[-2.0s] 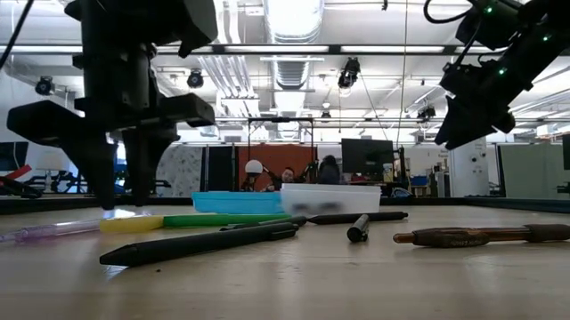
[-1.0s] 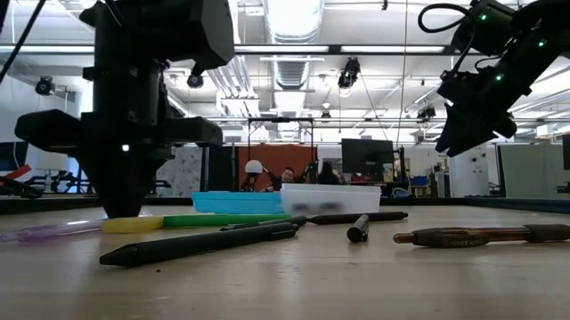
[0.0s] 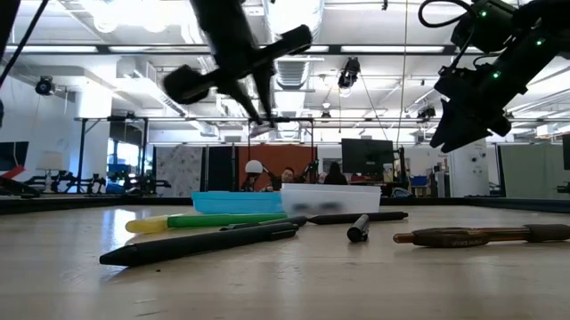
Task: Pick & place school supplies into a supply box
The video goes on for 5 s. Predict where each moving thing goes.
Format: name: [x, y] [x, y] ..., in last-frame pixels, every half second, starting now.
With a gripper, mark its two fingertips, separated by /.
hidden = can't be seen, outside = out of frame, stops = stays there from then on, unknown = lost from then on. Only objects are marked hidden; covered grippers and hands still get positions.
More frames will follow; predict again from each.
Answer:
purple pen: [263, 129] [315, 118] [331, 167] hidden hidden hidden hidden hidden hidden hidden hidden
brown pen: [485, 236] [485, 236] [485, 236] [485, 236] [485, 236] [485, 236] [485, 236] [482, 234] [474, 229] [409, 155] [355, 145]
robot's left gripper: [272, 129]/[273, 128] [315, 115]/[316, 114] [349, 163]/[349, 162] [327, 187]/[334, 185] [329, 121]/[336, 118] [268, 120]/[275, 117] [211, 117]/[216, 111] [204, 121]/[209, 116] [204, 121]/[208, 116] [212, 114]/[217, 108] [224, 112]/[230, 106]
robot's right gripper: [433, 147]/[443, 151] [433, 147]/[443, 151] [432, 147]/[443, 152] [435, 147]/[443, 154] [467, 131]/[457, 147] [486, 169]/[468, 179] [499, 200]/[465, 205] [493, 250]/[462, 241] [472, 247]/[471, 246] [408, 130]/[407, 130] [334, 143]/[336, 144]

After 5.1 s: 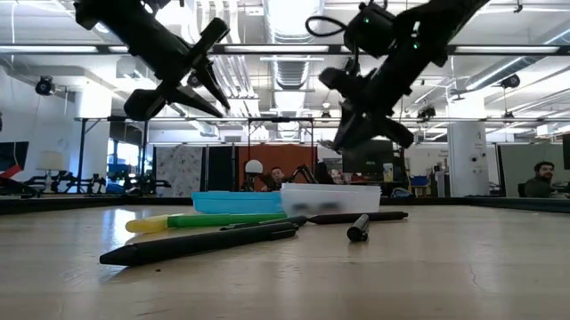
yellow highlighter: [160, 223] [160, 223] [160, 223] [160, 223] [160, 223] [160, 223] [159, 220] [163, 202] [281, 158] [312, 166] [314, 184]
robot's left gripper: [225, 113]/[231, 107] [224, 117]/[230, 111] [179, 190]/[189, 186] [188, 196]/[199, 192] [140, 176]/[152, 176] [178, 205]/[192, 203] [173, 231]/[198, 232] [171, 223]/[173, 223] [302, 137]/[303, 137] [325, 177]/[328, 176] [308, 180]/[317, 178]
robot's right gripper: [334, 149]/[336, 151] [333, 164]/[344, 171] [352, 135]/[365, 142] [355, 118]/[364, 125] [362, 128]/[371, 133] [366, 135]/[375, 140] [370, 139]/[378, 143] [373, 141]/[380, 144] [371, 117]/[381, 122] [387, 120]/[398, 124] [396, 133]/[406, 136]

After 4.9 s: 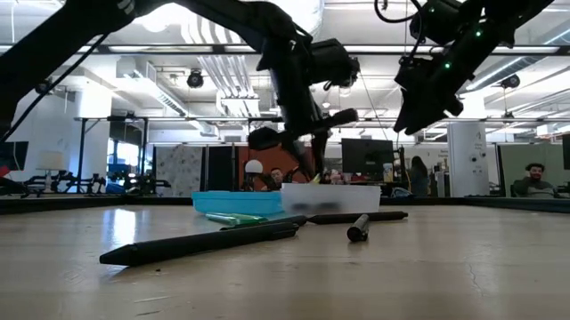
black pen: [357, 218] [357, 218] [357, 218] [357, 218] [357, 218] [361, 208] [381, 157] [354, 169] hidden hidden hidden
robot's left gripper: [314, 180]/[320, 179] [296, 131]/[300, 128] [245, 180]/[233, 180] [212, 202]/[200, 203] [209, 182]/[200, 185] [209, 183]/[201, 186] [211, 183]/[203, 186] [225, 180]/[219, 182] [246, 175]/[241, 178] [240, 195]/[227, 198] [240, 230]/[227, 235]
robot's right gripper: [396, 132]/[406, 134] [394, 132]/[404, 135] [403, 139]/[411, 141] [452, 158]/[434, 165] [426, 206]/[406, 203] [408, 229]/[392, 226] [426, 187]/[424, 187] [357, 164]/[355, 162] [360, 168]/[351, 159] [392, 127]/[377, 115] [412, 141]/[395, 126]

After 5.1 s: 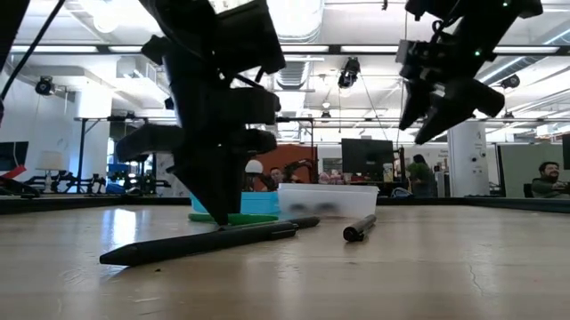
gray and black pen: [360, 228] [360, 228] [360, 228] [360, 228] [361, 228] [363, 212] [354, 132] [349, 182] hidden hidden hidden
black pen: [270, 226] [270, 226] [270, 226] [270, 226] [270, 226] [270, 226] [270, 226] [270, 226] [270, 226] [221, 223] [294, 120]
robot's left gripper: [234, 228]/[227, 231] [314, 128]/[315, 127] [329, 177]/[338, 170] [249, 112]/[256, 104] [206, 119]/[213, 110] [213, 114]/[220, 105] [227, 141]/[235, 132] [284, 168]/[295, 159] [301, 216]/[316, 213] [252, 253]/[253, 253] [318, 120]/[319, 119]
robot's right gripper: [417, 142]/[402, 129] [412, 137]/[417, 135] [423, 157]/[419, 152] [405, 153]/[377, 149] [383, 211]/[347, 199] [392, 245]/[385, 244] [373, 137]/[373, 137] [357, 166]/[347, 159] [384, 136]/[370, 127] [408, 141]/[399, 131] [395, 125]/[392, 118]

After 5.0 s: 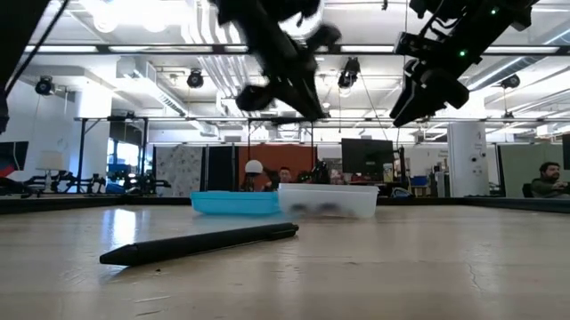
black pen with white logo: [199, 244] [199, 244] [199, 244] [198, 244] [188, 245] [203, 229] [299, 163] [321, 166] hidden hidden hidden
robot's left gripper: [318, 120]/[319, 119] [335, 158]/[344, 151] [274, 123]/[281, 114] [237, 183]/[250, 172] [252, 211]/[271, 206] [245, 268]/[248, 268] [338, 122]/[339, 121] [333, 162]/[334, 161] [293, 145]/[301, 142] [210, 170]/[216, 169] [190, 209]/[190, 209]
robot's right gripper: [395, 125]/[392, 118] [399, 130]/[396, 123] [406, 139]/[395, 133] [385, 142]/[379, 139] [390, 142]/[381, 137] [402, 138]/[393, 133] [410, 120]/[407, 117] [420, 123]/[417, 120] [416, 126]/[414, 124] [400, 145]/[407, 147] [397, 148]/[409, 153]

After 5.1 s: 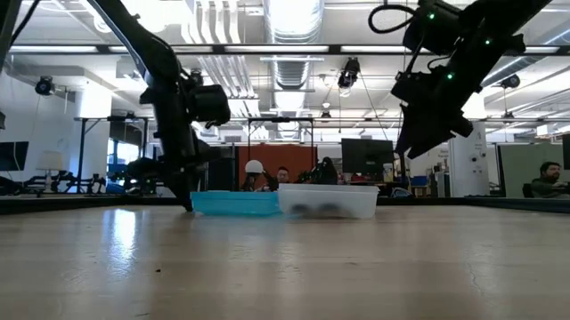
clear supply box with blue lid: [285, 201] [287, 201] [302, 195] [318, 181] [312, 188] [307, 195] [306, 200] [318, 194] [322, 179] [329, 174] [334, 192]
robot's left gripper: [192, 213]/[192, 213] [217, 211]/[217, 211] [245, 189]/[245, 189] [288, 136]/[288, 136] [272, 147]/[272, 147] [212, 202]/[212, 202] [230, 212]/[230, 212] [254, 194]/[254, 194] [278, 160]/[278, 160] [303, 141]/[303, 141] [308, 152]/[308, 152]
robot's right gripper: [398, 153]/[409, 157] [402, 176]/[414, 180] [408, 200]/[420, 202] [410, 204]/[420, 205] [403, 202]/[413, 202] [408, 204]/[417, 204] [407, 204]/[418, 204] [412, 205]/[421, 206] [412, 205]/[421, 205] [391, 196]/[401, 198] [415, 184]/[425, 183]

